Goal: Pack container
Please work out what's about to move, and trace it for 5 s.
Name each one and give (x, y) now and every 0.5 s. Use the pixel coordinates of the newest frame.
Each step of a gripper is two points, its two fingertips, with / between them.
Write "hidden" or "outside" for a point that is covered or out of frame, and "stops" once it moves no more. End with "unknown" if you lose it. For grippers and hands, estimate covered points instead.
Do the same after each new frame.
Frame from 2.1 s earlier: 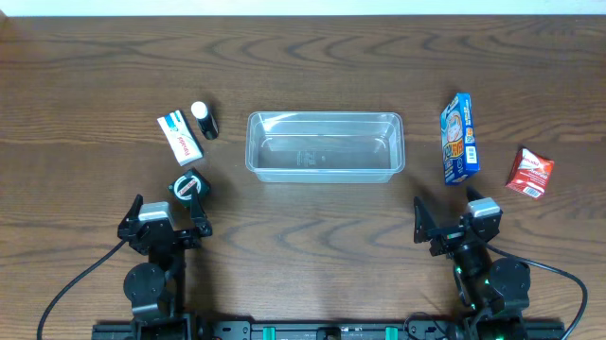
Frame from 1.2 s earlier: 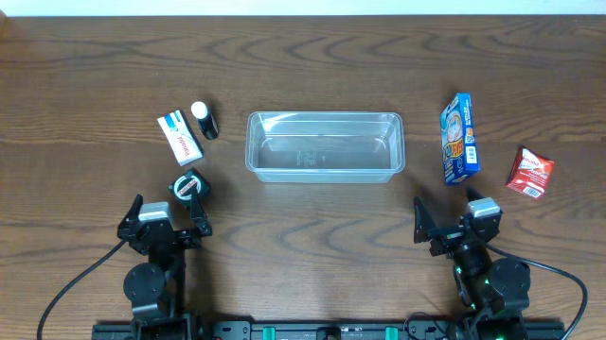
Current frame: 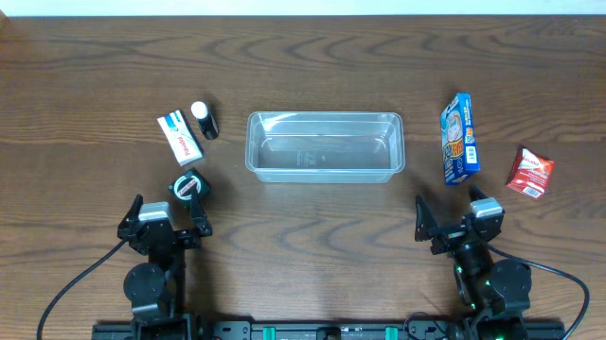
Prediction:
blue Kool Fever box: (459, 139) (459, 139) (459, 139) (459, 139) (459, 139) (459, 139) (459, 139) (459, 130) (461, 109) (388, 85) (348, 104)
robot's right gripper: (421, 196)/(469, 186) (430, 188)/(480, 180) (468, 146)/(532, 143) (495, 125)/(552, 132) (476, 129)/(518, 130) (447, 151)/(477, 149) (456, 155)/(473, 155) (461, 153)/(467, 153) (468, 133)/(471, 133) (410, 94)/(415, 90) (349, 122)/(349, 120)

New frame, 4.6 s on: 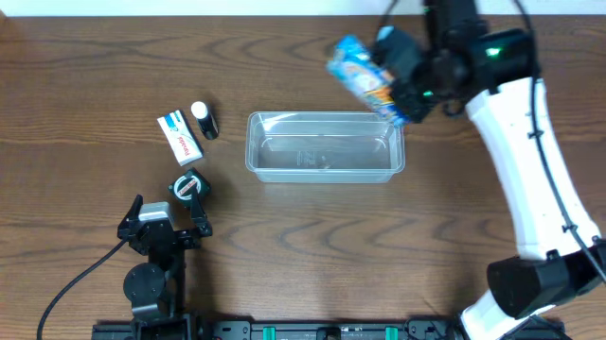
blue Kool Fever box: (369, 80) (343, 110) (335, 135) (346, 145) (350, 155) (346, 158) (348, 163) (353, 161) stops
robot's right gripper: (389, 95)/(392, 92) (350, 126)/(350, 124) (351, 135)/(351, 134) (371, 144)/(371, 144) (372, 157)/(372, 157) (367, 159)/(367, 159) (368, 166)/(368, 166) (376, 162)/(376, 162) (372, 167)/(372, 167) (370, 177)/(372, 158) (367, 166)/(370, 149)

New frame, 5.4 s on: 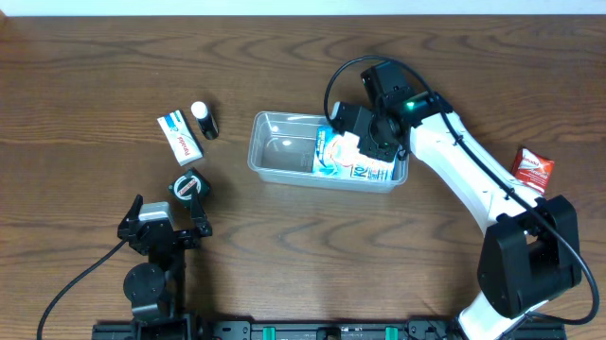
blue Kool Fever box: (354, 155) (352, 158) (351, 159) (352, 160) (355, 162) (358, 164) stops
robot's right gripper: (368, 145)/(373, 130) (337, 143)/(341, 135) (293, 139)/(293, 139) (295, 153)/(295, 153) (303, 158)/(303, 158) (296, 155)/(296, 155) (297, 164)/(297, 164) (299, 160)/(299, 160) (303, 165)/(303, 165) (301, 172)/(301, 172) (303, 177)/(303, 177)

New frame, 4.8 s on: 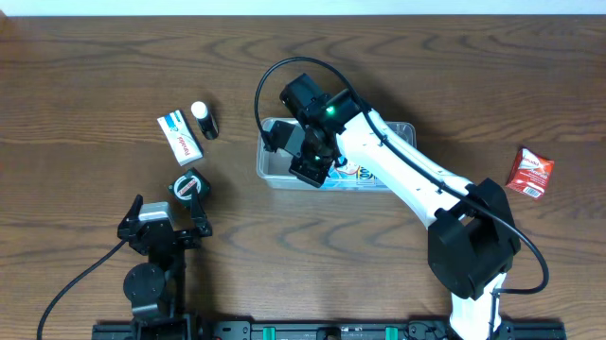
small red medicine box: (530, 173) (530, 173) (530, 173) (530, 173) (530, 173) (530, 173) (530, 173) (530, 173) (513, 156) (491, 134) (470, 112)
robot's right gripper: (303, 174)/(303, 174) (301, 178)/(301, 178) (327, 138)/(327, 137) (476, 124)/(513, 128) (503, 172)/(546, 193) (513, 162)/(557, 181) (521, 158)/(562, 179) (508, 165)/(547, 183) (517, 168)/(544, 180) (514, 169)/(537, 179) (460, 110)/(485, 116)

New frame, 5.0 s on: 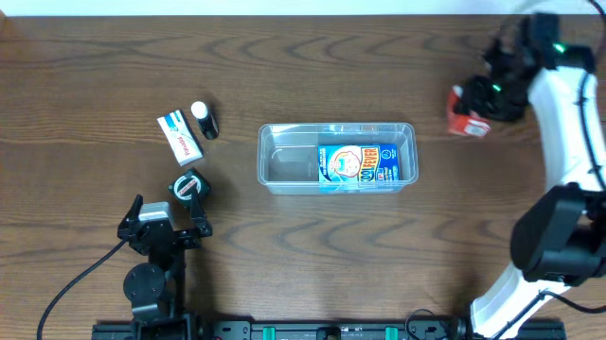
small red medicine box: (470, 112) (385, 126) (301, 140) (287, 155) (292, 163) (294, 164) (297, 164) stops
robot's right gripper: (460, 110)/(485, 116) (325, 98)/(352, 94) (286, 132)/(312, 129) (270, 148)/(297, 145) (276, 156)/(303, 153) (280, 155)/(312, 154) (273, 151)/(318, 149) (374, 102)/(423, 109) (500, 94)/(548, 114) (543, 103)/(589, 130) (543, 103)/(589, 130)

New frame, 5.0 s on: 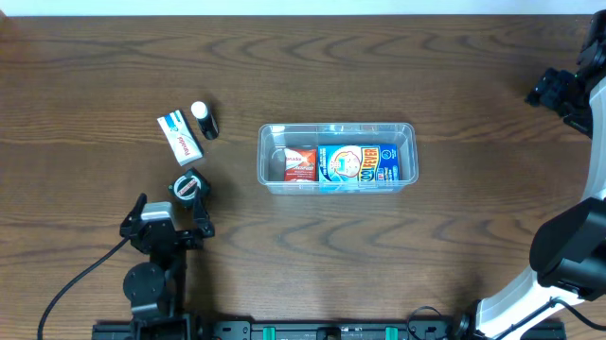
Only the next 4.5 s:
robot's left gripper: (144, 194)/(197, 190) (132, 153)/(185, 147) (143, 132)/(192, 127) (151, 113)/(199, 110) (169, 100)/(216, 101) (179, 105)/(218, 105) (183, 105)/(222, 105) (181, 106)/(214, 105) (190, 106)/(209, 105) (192, 104)/(206, 103)

